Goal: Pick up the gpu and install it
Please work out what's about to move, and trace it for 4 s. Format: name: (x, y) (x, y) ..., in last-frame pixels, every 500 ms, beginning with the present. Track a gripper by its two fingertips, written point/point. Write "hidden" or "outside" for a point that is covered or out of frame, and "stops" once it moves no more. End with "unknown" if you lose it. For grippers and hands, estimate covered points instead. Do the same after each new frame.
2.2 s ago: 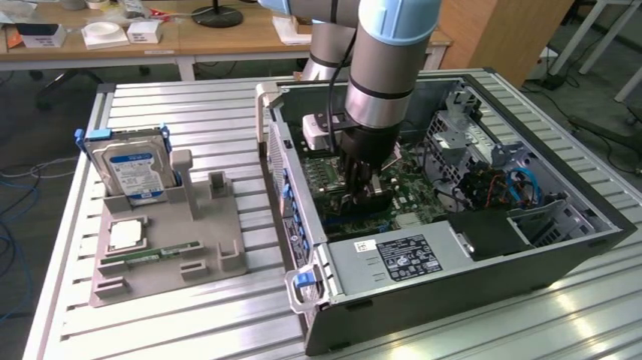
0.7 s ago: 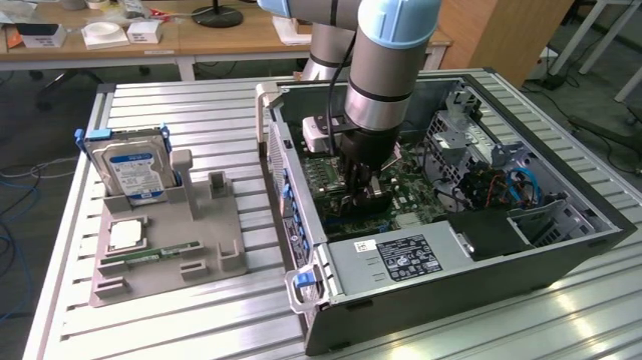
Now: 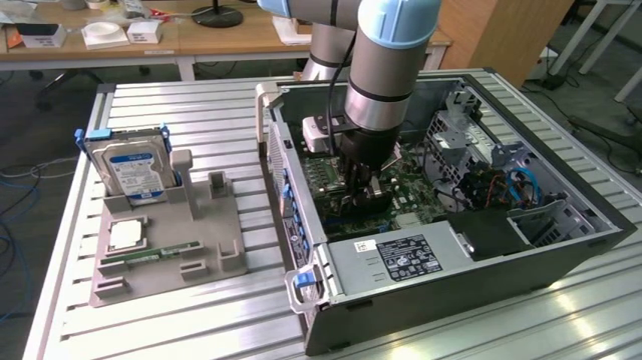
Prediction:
gripper: (350, 202)/(353, 210) (350, 202)/(353, 210) (350, 202)/(353, 210) (349, 200)/(354, 211) (349, 200)/(354, 211) (350, 196)/(355, 207) (351, 192)/(356, 203) (352, 189)/(357, 200) (354, 192)/(355, 196)

